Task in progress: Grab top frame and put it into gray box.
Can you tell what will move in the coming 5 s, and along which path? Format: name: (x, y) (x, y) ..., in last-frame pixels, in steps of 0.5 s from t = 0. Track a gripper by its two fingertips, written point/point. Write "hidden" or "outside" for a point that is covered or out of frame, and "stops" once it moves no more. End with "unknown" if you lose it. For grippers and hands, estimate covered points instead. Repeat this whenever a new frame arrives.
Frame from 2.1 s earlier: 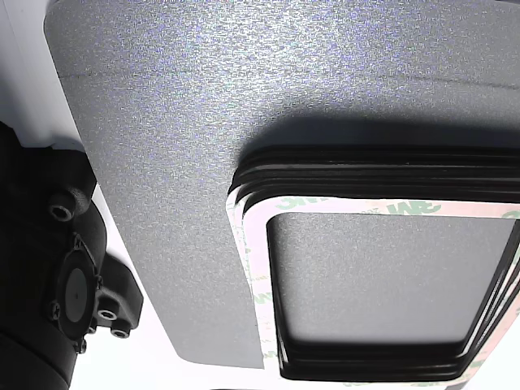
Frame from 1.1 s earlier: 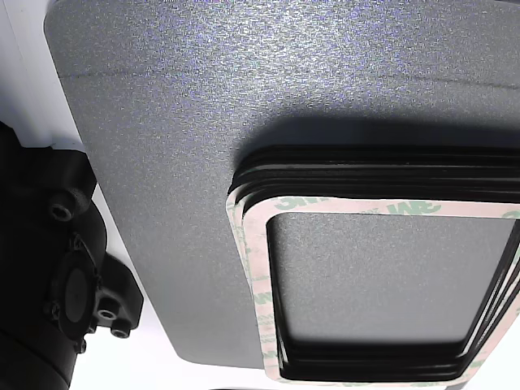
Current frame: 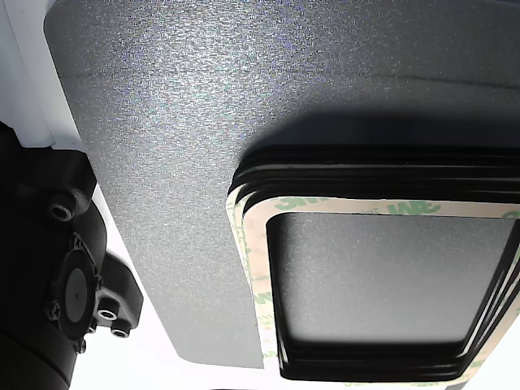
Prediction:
black frame with adhesive backing: (383, 290) (383, 290) (383, 290) (383, 290) (383, 290) (383, 290) (383, 290) (383, 295) (389, 316) (418, 388) hidden
black robot gripper: outside outside (465, 341)/(518, 345) (479, 330)/(518, 336) (496, 314)/(518, 321) (504, 299)/(518, 306) (512, 285)/(518, 292) (517, 287)/(518, 293) (518, 297)/(518, 302) outside outside

